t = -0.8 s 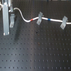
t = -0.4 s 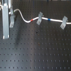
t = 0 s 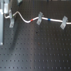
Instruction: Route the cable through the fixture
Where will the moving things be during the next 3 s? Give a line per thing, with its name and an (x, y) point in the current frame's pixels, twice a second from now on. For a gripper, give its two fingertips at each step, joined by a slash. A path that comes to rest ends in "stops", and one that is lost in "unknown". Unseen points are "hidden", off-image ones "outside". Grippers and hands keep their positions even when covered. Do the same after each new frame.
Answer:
robot gripper: (11, 18)/(11, 17) (7, 16)/(8, 15) (8, 17)/(9, 15) (9, 17)/(10, 16) (9, 17)/(10, 16) (10, 18)/(11, 17) (10, 18)/(11, 17)

